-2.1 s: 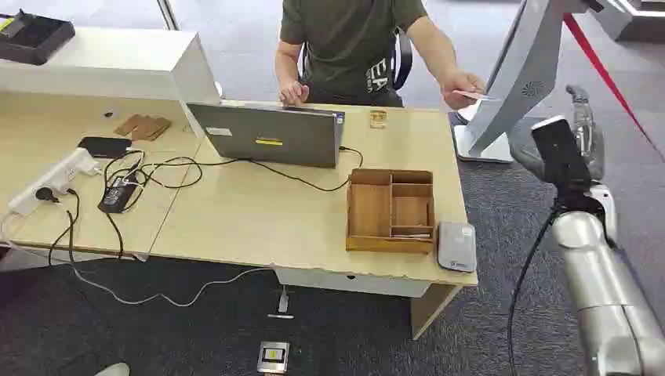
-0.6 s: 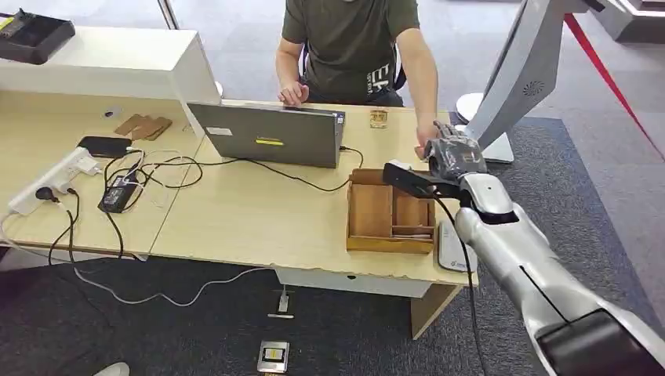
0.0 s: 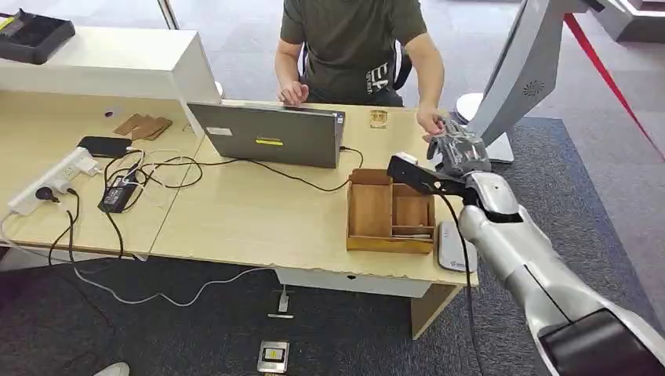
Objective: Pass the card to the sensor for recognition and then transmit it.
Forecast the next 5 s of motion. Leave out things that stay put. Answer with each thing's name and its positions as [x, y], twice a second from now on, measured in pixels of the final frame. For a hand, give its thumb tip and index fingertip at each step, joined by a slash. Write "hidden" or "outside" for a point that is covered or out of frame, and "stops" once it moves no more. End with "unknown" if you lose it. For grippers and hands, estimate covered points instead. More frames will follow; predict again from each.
white ID card: hidden [463, 174] [485, 230] [485, 237] [481, 244] [490, 218] [478, 182] [448, 153] [431, 148] [426, 144] [424, 137]
robot hand: [430, 148]/[437, 125] [461, 175]/[470, 163] [490, 226]/[503, 212] [489, 235]/[499, 221] [484, 243]/[493, 230] [492, 219]/[500, 205] [481, 184]/[487, 169] [453, 154]/[458, 139] [434, 157]/[450, 125] [427, 176]/[444, 136] [424, 196]/[437, 154]
human hand on the right: [436, 132]/[431, 140] [415, 136]/[421, 143] [412, 137]/[418, 144] [412, 137]/[418, 144] [412, 137]/[418, 144] [412, 136]/[418, 144] [410, 132]/[419, 149] [409, 124]/[420, 157] [417, 137]/[413, 157] [418, 137]/[414, 153] [418, 134]/[418, 148]

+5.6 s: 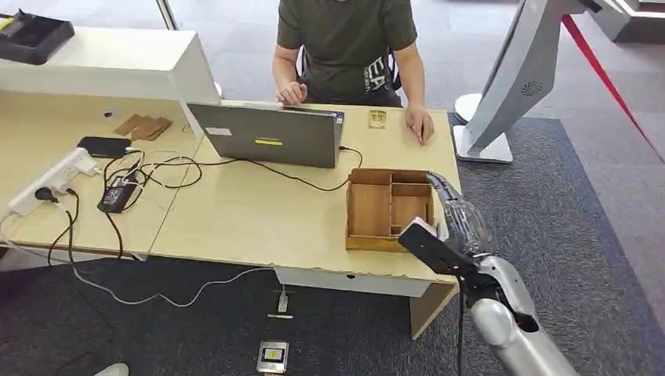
robot hand: [420, 221]/[429, 175] [411, 226]/[411, 184] [403, 231]/[397, 193] [401, 235]/[396, 198] [407, 235]/[403, 196] [409, 238]/[410, 197] [410, 241]/[412, 201] [410, 242]/[412, 201] [410, 241]/[412, 201] [411, 238]/[413, 196] [411, 233]/[414, 205]

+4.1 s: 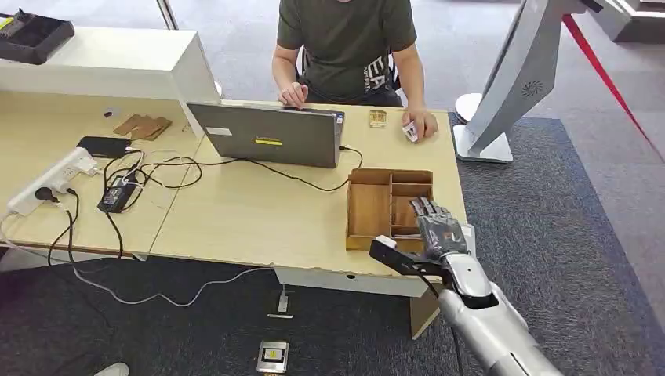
robot hand: [410, 241]/[412, 200] [412, 237]/[414, 195] [411, 232]/[414, 208] [410, 229]/[414, 211] [410, 226]/[414, 208] [411, 223]/[416, 204] [416, 214]/[421, 196] [424, 210]/[433, 177] [436, 216]/[448, 169] [437, 228]/[445, 183] [425, 239]/[429, 195]

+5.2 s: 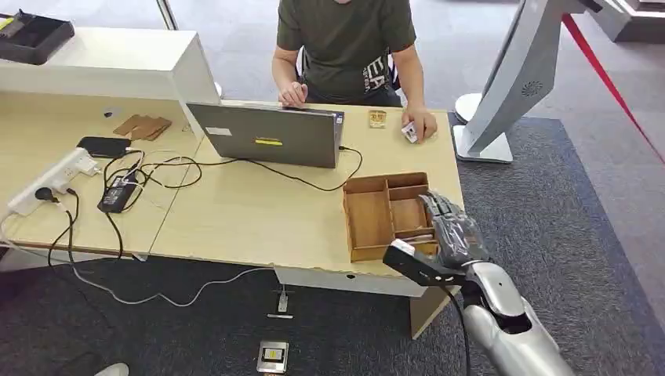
tan card: [415, 238] [415, 238] [415, 238] [415, 238] [415, 238] [415, 236] [416, 230] [417, 224] [418, 220] [418, 212] [418, 186]
robot hand: [417, 241]/[421, 195] [412, 235]/[414, 188] [410, 238]/[412, 193] [410, 240]/[411, 198] [408, 241]/[409, 207] [407, 238]/[407, 220] [409, 233]/[408, 221] [411, 225]/[411, 211] [412, 219]/[410, 204] [414, 211]/[412, 198] [416, 187]/[418, 172]

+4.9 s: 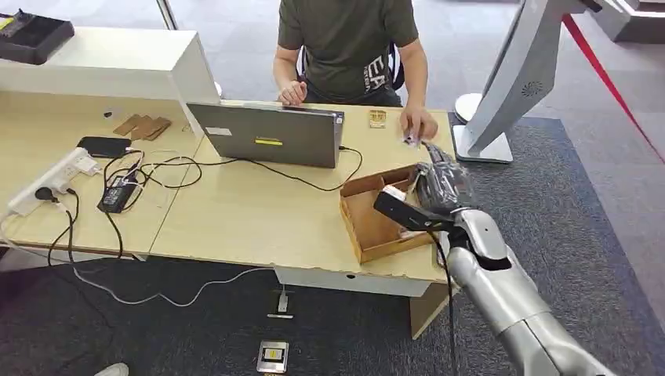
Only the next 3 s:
tan card: [419, 188] [414, 176] [408, 165] [401, 138] [394, 109] [392, 113] [390, 119]
robot hand: [418, 189]/[419, 173] [412, 179]/[413, 164] [406, 169]/[408, 154] [404, 166]/[404, 140] [439, 162]/[465, 126] [512, 221]/[581, 213] [547, 327]/[618, 348]
human hand on the right: [404, 132]/[414, 142] [397, 136]/[407, 149] [390, 141]/[401, 155] [388, 129]/[396, 141] [391, 106]/[396, 112] [389, 107]/[394, 113] [384, 112]/[391, 118]

